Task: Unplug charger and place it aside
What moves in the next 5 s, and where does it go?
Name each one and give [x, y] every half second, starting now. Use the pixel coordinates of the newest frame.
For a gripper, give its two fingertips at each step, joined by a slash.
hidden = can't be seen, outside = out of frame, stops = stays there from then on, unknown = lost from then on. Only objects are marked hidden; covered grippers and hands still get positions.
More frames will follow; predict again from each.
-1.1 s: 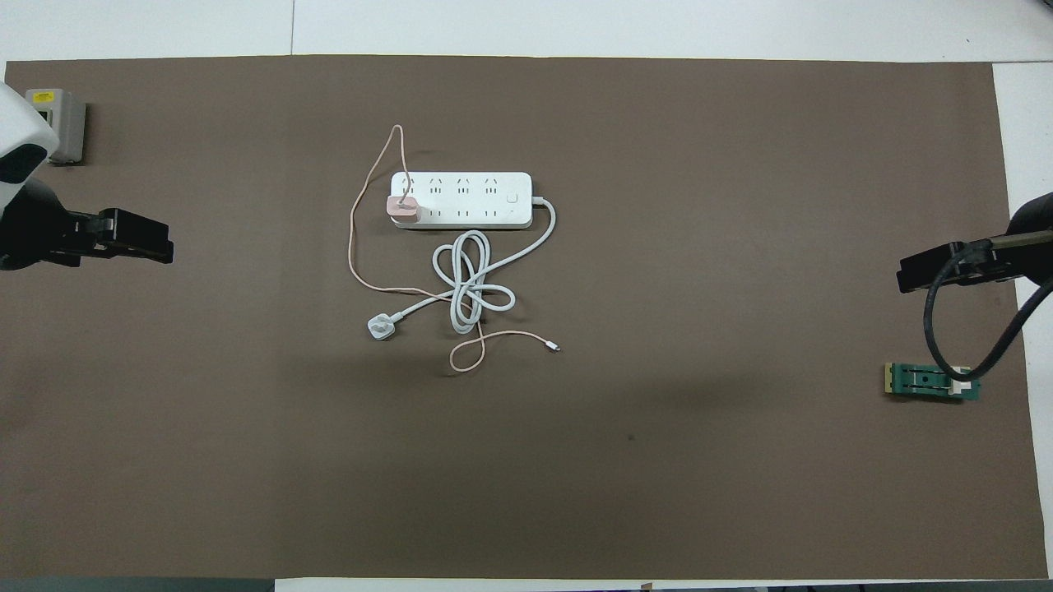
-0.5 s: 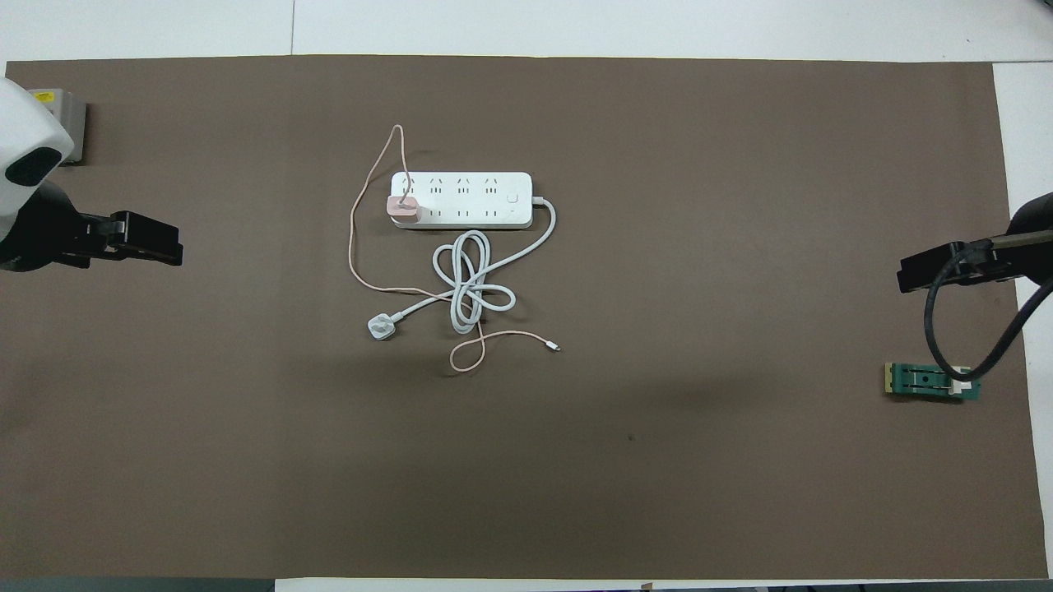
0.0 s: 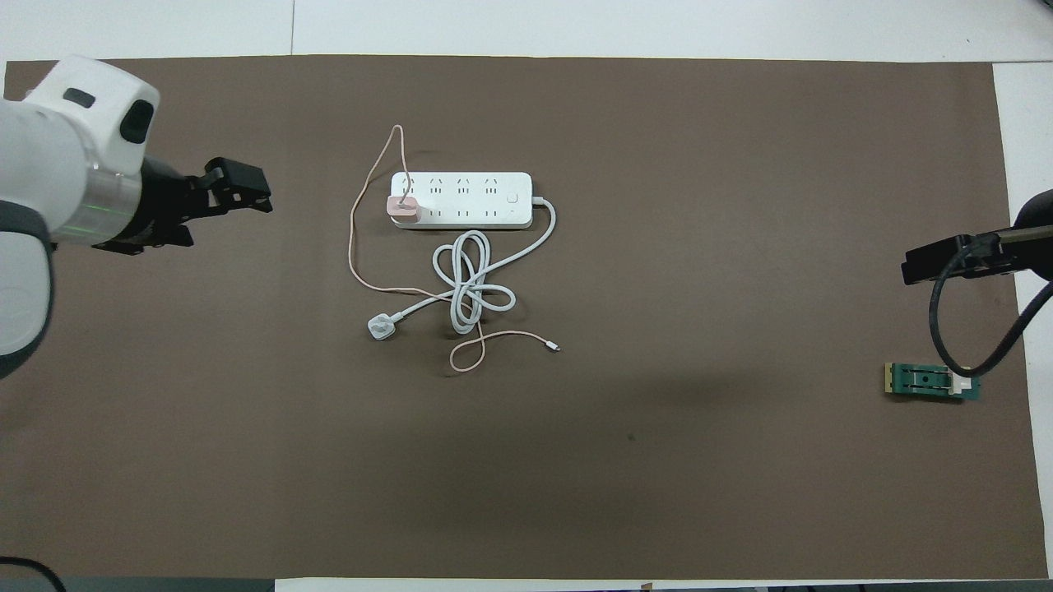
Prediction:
pink charger: [401, 207] [401, 207] [401, 207] [401, 207] [401, 207] [401, 207] [401, 207] [401, 207] [401, 207] [396, 203] [313, 172]
robot's left gripper: [261, 202]/[188, 234] [304, 168]/[275, 234] [305, 140]/[299, 209] [348, 168]/[351, 229] [375, 180]/[378, 238] [395, 178]/[400, 235] [404, 187]/[409, 243] [408, 200]/[410, 222] [409, 202]/[410, 220] [407, 200]/[408, 218] [324, 156]/[324, 177]
robot's right gripper: [999, 263]/[910, 273] [936, 270]/[853, 256] [717, 270]/[668, 221] [557, 246]/[545, 183] [500, 224]/[498, 167] [481, 214]/[478, 159] [496, 225]/[489, 172] stops

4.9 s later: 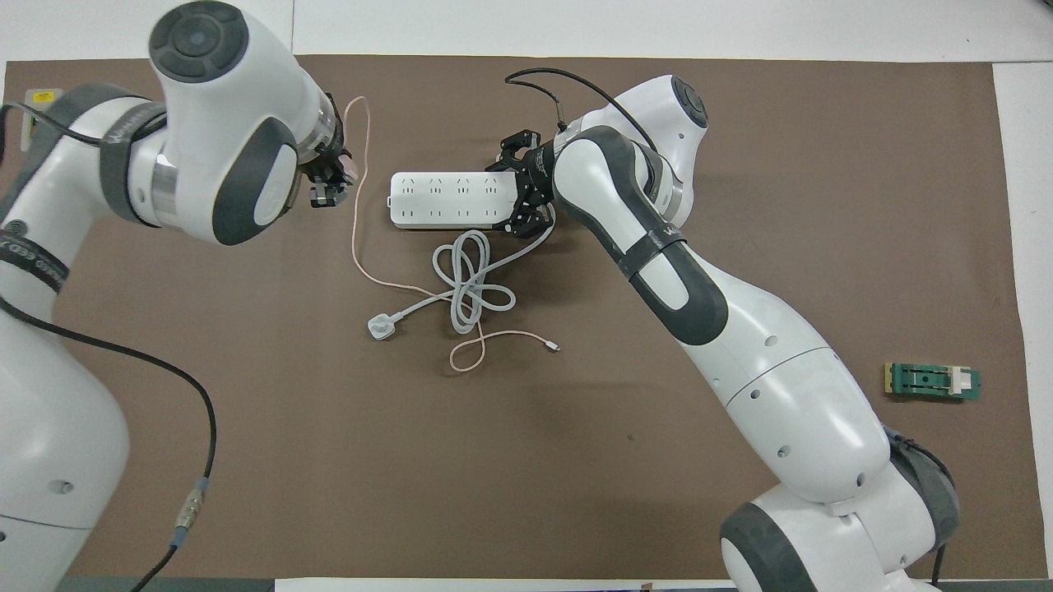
pink charger: [341, 169] [138, 193] [80, 254] [168, 294] [173, 311] stops
robot's left gripper: [341, 159]/[342, 179] [157, 185]/[147, 207] [85, 250]/[66, 267] [120, 258]/[85, 289] [121, 231]/[52, 272] [96, 265]/[10, 280] [109, 286]/[15, 290] [104, 288]/[10, 290] [123, 273]/[31, 272] [131, 267]/[41, 268] [131, 267]/[42, 267]
robot's right gripper: [496, 226]/[489, 176] [494, 224]/[486, 171] [550, 184]/[541, 122] [720, 192]/[676, 131] [886, 175]/[811, 150] [1024, 176]/[933, 182] [1038, 231]/[944, 238] [1027, 227]/[935, 234] stops

